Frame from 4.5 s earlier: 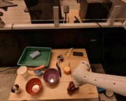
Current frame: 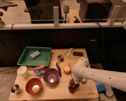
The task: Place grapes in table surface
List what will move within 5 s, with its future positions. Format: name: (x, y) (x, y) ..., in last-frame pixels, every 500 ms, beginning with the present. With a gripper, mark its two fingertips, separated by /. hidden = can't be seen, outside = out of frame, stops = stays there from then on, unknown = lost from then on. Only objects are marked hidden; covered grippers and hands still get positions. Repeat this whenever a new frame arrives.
bunch of dark red grapes: (73, 86) (73, 86) (74, 84) (74, 85) (73, 87) (70, 84) (69, 82) stops
robot's right gripper: (75, 82)/(75, 80) (75, 81)/(75, 80) (76, 81)/(76, 80) (78, 82)/(77, 81) (77, 84)/(76, 83) (74, 81)/(73, 80) (72, 80)/(71, 78) (73, 84)/(68, 75) (74, 87)/(67, 73) (74, 89)/(67, 75) (74, 90)/(67, 75)

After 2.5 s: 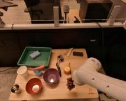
robot's right gripper: (74, 81)/(73, 80) (72, 80)/(71, 78) (73, 84)/(68, 75) (74, 87)/(67, 73) (74, 89)/(67, 75) stops

